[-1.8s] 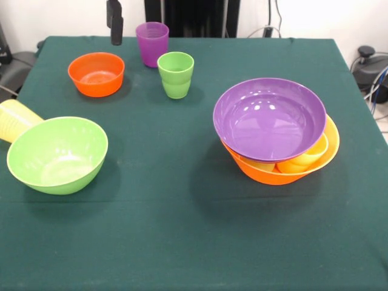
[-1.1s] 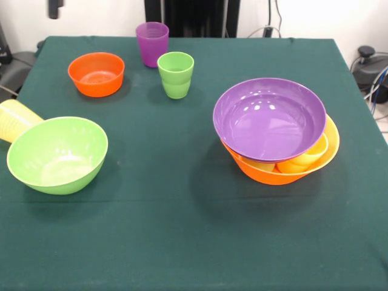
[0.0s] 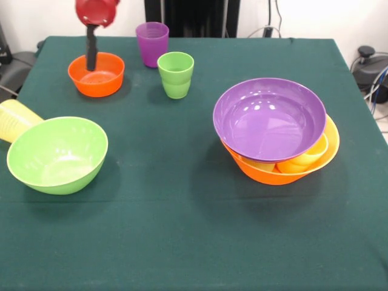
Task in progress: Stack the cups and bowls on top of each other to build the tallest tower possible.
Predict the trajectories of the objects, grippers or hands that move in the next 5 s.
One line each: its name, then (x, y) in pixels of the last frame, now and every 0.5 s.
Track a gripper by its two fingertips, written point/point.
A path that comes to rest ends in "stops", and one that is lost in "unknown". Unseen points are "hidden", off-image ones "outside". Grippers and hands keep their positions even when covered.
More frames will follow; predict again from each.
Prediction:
gripper: (90, 68)/(89, 59) (111, 81)/(109, 72) (118, 92)/(115, 83) (128, 89)/(124, 80) (122, 68)/(120, 61) (101, 51)/(100, 45) (100, 55)/(99, 48) (111, 68)/(109, 61) (120, 78)/(117, 71) (126, 84)/(123, 76) (121, 82)/(117, 75)

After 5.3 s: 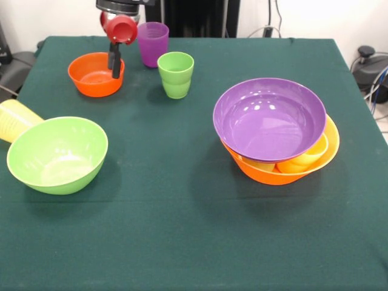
gripper: (114, 76)/(111, 69) (118, 74)/(114, 68) (123, 77)/(119, 70) (122, 77)/(118, 70) (119, 75)/(115, 69) (120, 75)/(116, 69) (126, 78)/(121, 72) (124, 78)/(119, 72) (121, 77)/(117, 71) (121, 76)/(116, 70) (129, 79)/(122, 74)

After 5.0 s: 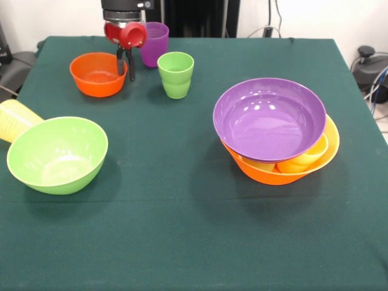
small orange bowl: (99, 74) (101, 70) (97, 73) (95, 72) (86, 54) (73, 18) hidden (118, 1) (162, 5) (178, 15) (178, 32)
gripper: (130, 79)/(122, 75) (132, 82)/(123, 78) (126, 83)/(120, 80) (115, 79)/(115, 78) (104, 68)/(104, 68) (76, 24)/(76, 24) outside outside outside (202, 4)/(202, 4) (202, 39)/(202, 39)

